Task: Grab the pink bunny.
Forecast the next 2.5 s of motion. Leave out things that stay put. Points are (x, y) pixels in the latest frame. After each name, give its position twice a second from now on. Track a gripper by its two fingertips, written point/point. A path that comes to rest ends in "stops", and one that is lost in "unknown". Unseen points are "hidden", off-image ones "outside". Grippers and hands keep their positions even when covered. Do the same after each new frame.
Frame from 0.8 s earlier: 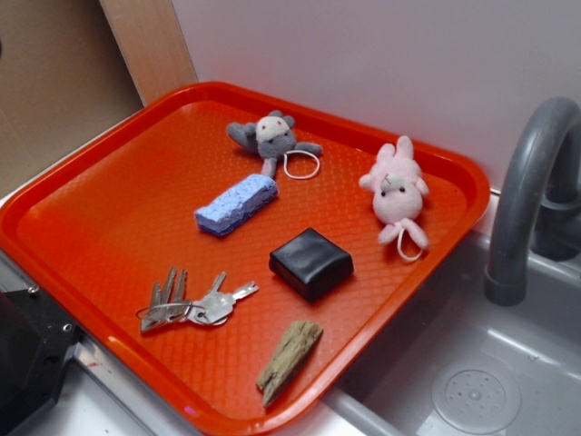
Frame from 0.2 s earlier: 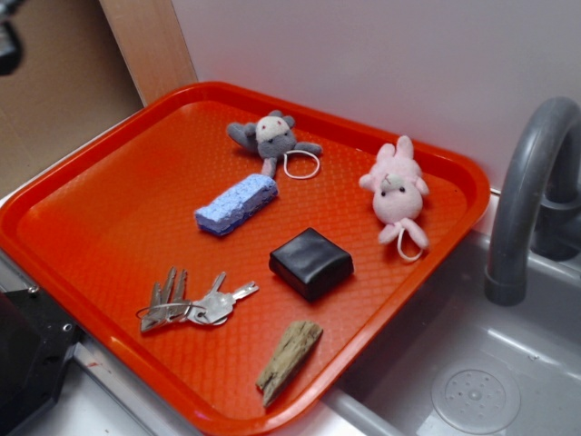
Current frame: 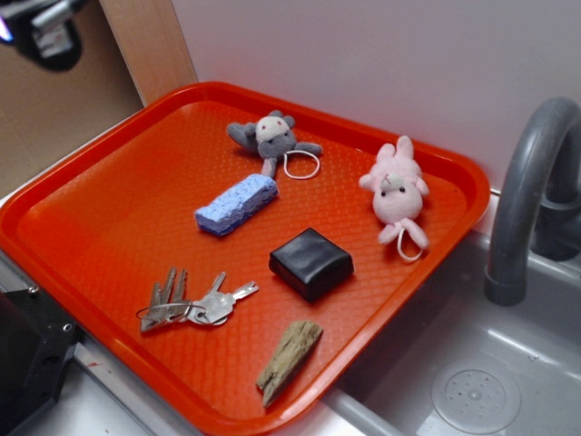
pink plush bunny: (397, 191) (397, 191) (390, 190) (375, 187) (359, 184) (347, 182)
black robot gripper: (0, 64)/(55, 66) (148, 87)/(228, 95) (247, 112)/(339, 124) (273, 137)/(355, 153) (300, 162)/(372, 183) (321, 183)/(385, 206)

